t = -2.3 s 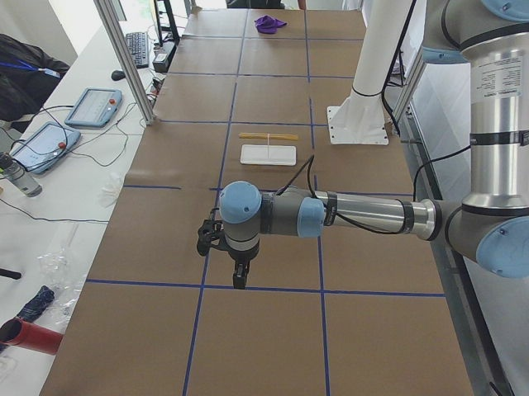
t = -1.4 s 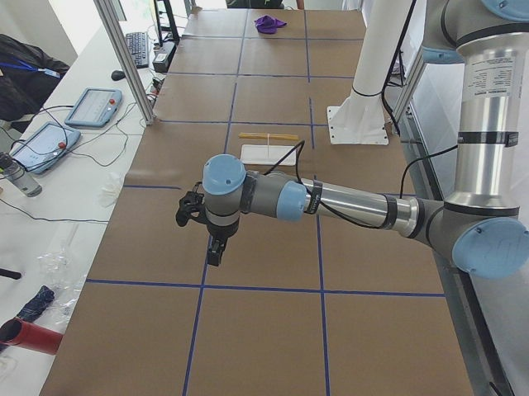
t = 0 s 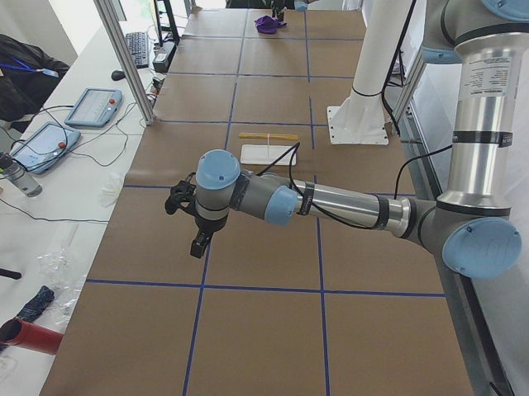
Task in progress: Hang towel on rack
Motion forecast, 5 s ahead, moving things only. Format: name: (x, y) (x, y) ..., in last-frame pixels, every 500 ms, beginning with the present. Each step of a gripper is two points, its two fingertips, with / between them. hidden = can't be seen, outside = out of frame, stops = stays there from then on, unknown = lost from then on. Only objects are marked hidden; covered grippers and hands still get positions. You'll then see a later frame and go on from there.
purple towel: (268, 25) (268, 25) (268, 25) (267, 25) (265, 25) (264, 25) (259, 29) (252, 35) (246, 42) (249, 52) (252, 62)
left gripper: (195, 257)/(199, 251) (195, 257)/(199, 251) (195, 257)/(199, 251) (194, 255)/(198, 250) (191, 253)/(195, 247) (189, 250)/(193, 245) (190, 230)/(194, 226) (194, 192)/(198, 189) (198, 155)/(203, 153) (214, 133)/(219, 131) (230, 112)/(235, 109)
right gripper: (275, 20)/(281, 21) (278, 21)/(283, 22) (281, 22)/(285, 23) (280, 22)/(284, 22) (276, 19)/(280, 19) (273, 16)/(276, 16) (266, 13)/(269, 13) (256, 10)/(259, 10) (246, 7)/(250, 7) (250, 18)/(253, 18) (253, 28)/(256, 28)

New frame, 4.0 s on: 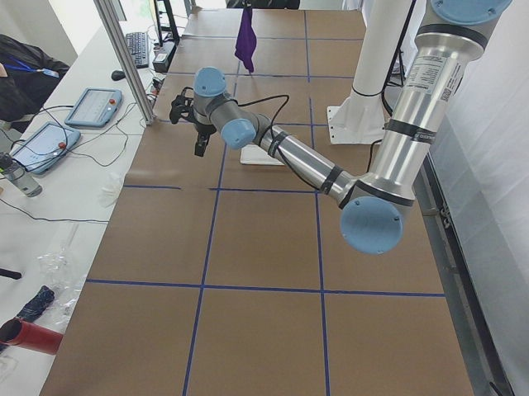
purple towel: (246, 41) (249, 52) (252, 62) (255, 72) (256, 76) (256, 79) (257, 82) (257, 83) (258, 83) (259, 90) (262, 105)
left gripper: (198, 156)/(203, 153) (214, 134)/(218, 132) (230, 112)/(234, 110) (246, 90)/(250, 88) (249, 89)/(253, 87) (251, 89)/(255, 86) (254, 88)/(258, 86) (254, 88)/(258, 86) (255, 88)/(258, 86) (257, 90)/(259, 88) (258, 95)/(261, 93)
right gripper: (246, 7)/(250, 7) (250, 17)/(253, 17) (253, 28)/(256, 28) (256, 39)/(259, 39) stops

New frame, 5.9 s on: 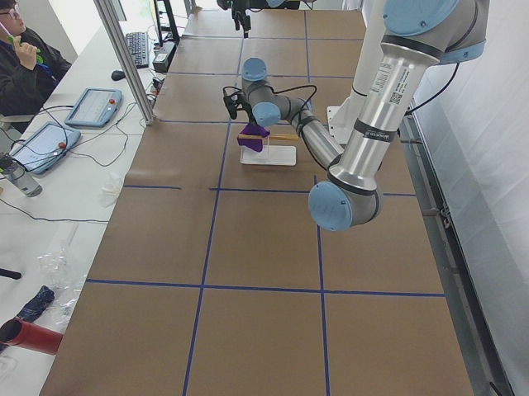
left gripper: (252, 123)/(255, 121) (249, 144)/(252, 142) (247, 153)/(251, 152) (246, 162)/(250, 160) (231, 202)/(236, 201) (216, 242)/(223, 243) (209, 279)/(217, 279) (227, 296)/(233, 294) (230, 295)/(234, 291) (232, 294)/(236, 289) (234, 293)/(237, 287)
right gripper: (238, 31)/(246, 37) (234, 22)/(242, 29) (234, 18)/(241, 26) (235, 16)/(241, 23) outside outside outside outside outside outside outside

